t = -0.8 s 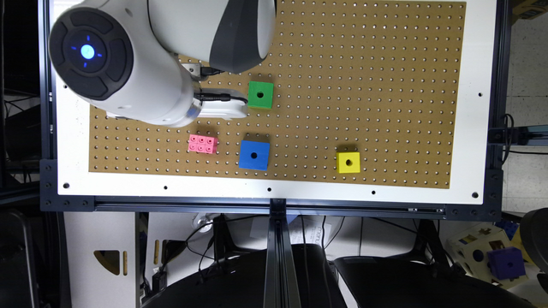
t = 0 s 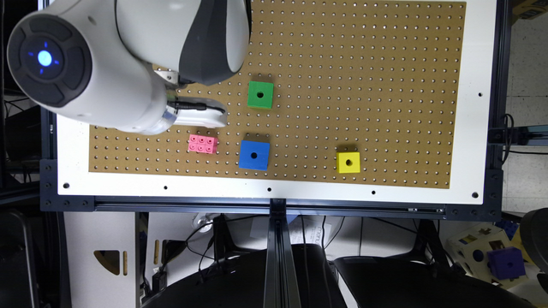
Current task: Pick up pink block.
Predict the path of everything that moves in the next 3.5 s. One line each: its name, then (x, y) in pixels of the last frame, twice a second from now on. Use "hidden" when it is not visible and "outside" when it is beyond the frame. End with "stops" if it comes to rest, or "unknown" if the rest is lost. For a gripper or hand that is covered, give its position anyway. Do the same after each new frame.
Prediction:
pink studded block: (202, 144) (202, 144) (202, 144) (202, 144) (201, 144) (201, 145) (198, 144) (191, 143)
gripper: (186, 121) (192, 131) (198, 136) (201, 142) (202, 142) (202, 141) (199, 141) (191, 140)

